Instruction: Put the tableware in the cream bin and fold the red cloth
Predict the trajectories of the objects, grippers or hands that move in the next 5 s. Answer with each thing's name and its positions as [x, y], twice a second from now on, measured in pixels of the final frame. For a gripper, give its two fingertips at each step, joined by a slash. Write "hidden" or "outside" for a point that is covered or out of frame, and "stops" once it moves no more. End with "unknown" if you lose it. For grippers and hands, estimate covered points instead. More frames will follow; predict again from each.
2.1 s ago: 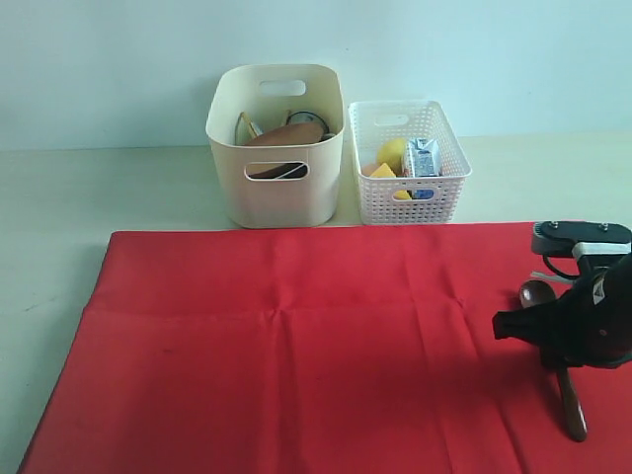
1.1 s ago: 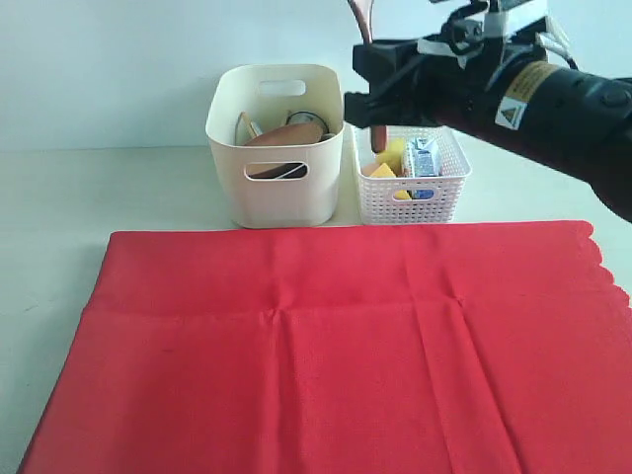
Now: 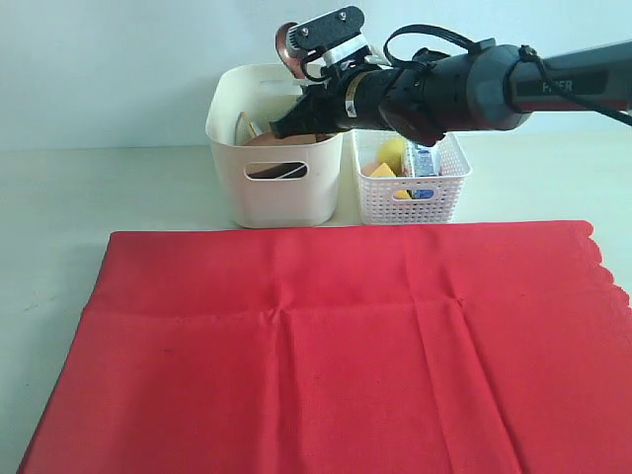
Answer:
dark wooden spoon: [307, 89] hidden [318, 146] stops
robot's right gripper: [304, 105]/[311, 102] [319, 99]/[357, 84] [406, 108]/[450, 86] [504, 160]/[506, 159] [590, 216]/[591, 216] [565, 237]/[566, 236] [565, 240]/[566, 239] stops

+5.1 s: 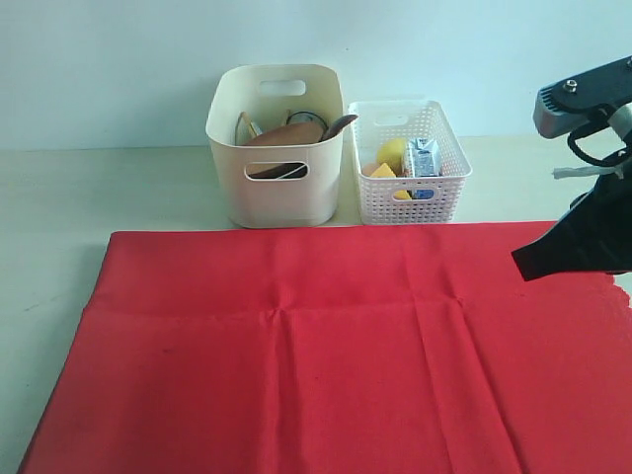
robot's left gripper: outside outside outside outside [16, 354]/[17, 354] [51, 399]/[118, 398] [80, 397]/[145, 387] [80, 403]/[141, 390] [110, 394]/[157, 383] [140, 369]/[143, 369] [154, 335]/[156, 334]
robot's right gripper: [566, 242]/[567, 242] [557, 249]/[557, 249] [555, 250]/[556, 250] [555, 251]/[556, 250] [557, 253]/[558, 252] [560, 256]/[560, 256] stops

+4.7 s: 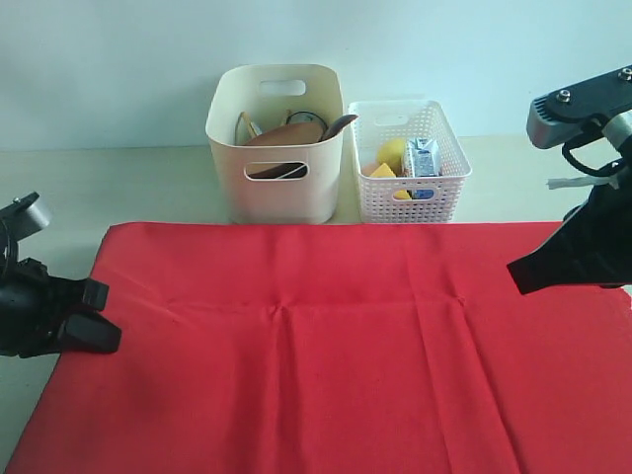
red cloth: [345, 355] [343, 353] [301, 351] [275, 350] [289, 349] [372, 355] [397, 351] [422, 347] [429, 355] stops
robot's left gripper: [146, 345]/[149, 345] [156, 332]/[159, 331] [81, 269]/[84, 269] [53, 256]/[56, 256] [177, 226]/[180, 227] [409, 276]/[412, 277] [516, 314]/[520, 315] [461, 246]/[558, 253] [475, 227]/[570, 230] [416, 303]/[501, 360] [440, 411]/outside
robot's right gripper: [558, 259]/[559, 259] [558, 258]/[559, 258] [547, 345]/[548, 345] [498, 377]/[499, 376] [483, 379]/[484, 379] [476, 374]/[476, 374] [469, 370]/[470, 370] [613, 386]/[614, 385] [612, 385]/[613, 384] [626, 333]/[627, 332] [614, 316]/[615, 316]

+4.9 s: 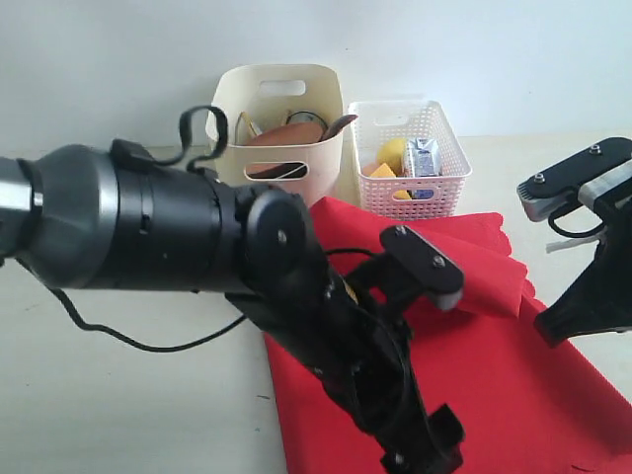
red cloth: [429, 357] [429, 357] [429, 357] [408, 376] [391, 383] [385, 386] [396, 367] stops
robot's left gripper: [426, 381]/outside outside outside outside outside outside outside outside outside [293, 334]/[294, 335] [90, 326]/[90, 328]
robot's right gripper: [615, 316]/[616, 316] [612, 319]/[613, 318] [609, 323]/[609, 322] [601, 323]/[602, 323] [449, 363]/[497, 318] [399, 389]/[458, 329] [499, 269]/[501, 268] [485, 271]/[522, 236] [480, 239]/[561, 202] [485, 305]/[570, 275] [485, 308]/[572, 279]

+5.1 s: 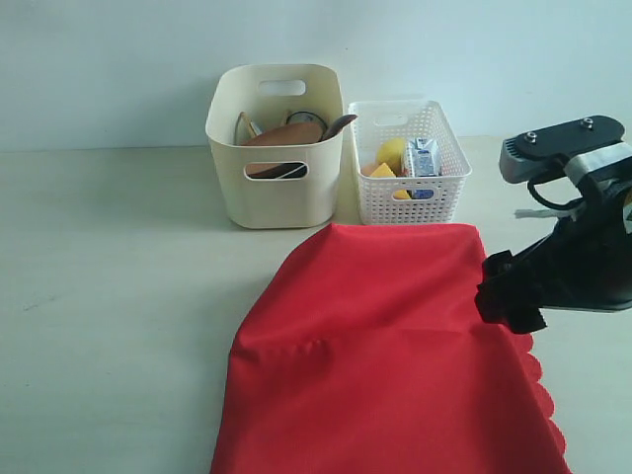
robot's left gripper: [10, 333]/[11, 335] outside [3, 348]/[3, 350] [11, 358]/[12, 360] [75, 464]/[75, 465] [12, 394]/[13, 395] outside outside outside outside outside
robot's right gripper: [484, 308]/[572, 280] [473, 299]/[559, 272] [466, 289]/[552, 264] [461, 300]/[547, 275] [454, 300]/[538, 275] [454, 299]/[538, 273] [452, 293]/[535, 267] [450, 289]/[534, 264] [449, 289]/[533, 265] [449, 290]/[532, 265] [454, 338]/[534, 310]

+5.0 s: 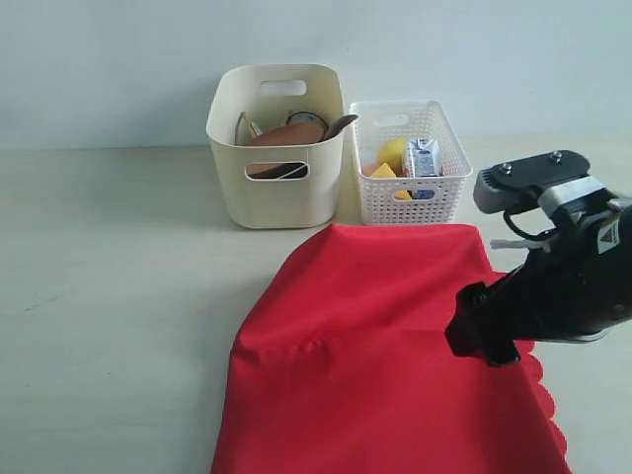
red cloth: [394, 363] [394, 363] [394, 363] [425, 360] [508, 357] [583, 363] [594, 336] [565, 275] [571, 247] [577, 216] [562, 210]
robot's right gripper: [454, 338]/[534, 310] [487, 394]/[566, 368] [470, 400]/[515, 388] [520, 393]/[525, 392] [614, 401]/[619, 400] outside outside outside [625, 212]/[628, 213] outside [622, 155]/outside

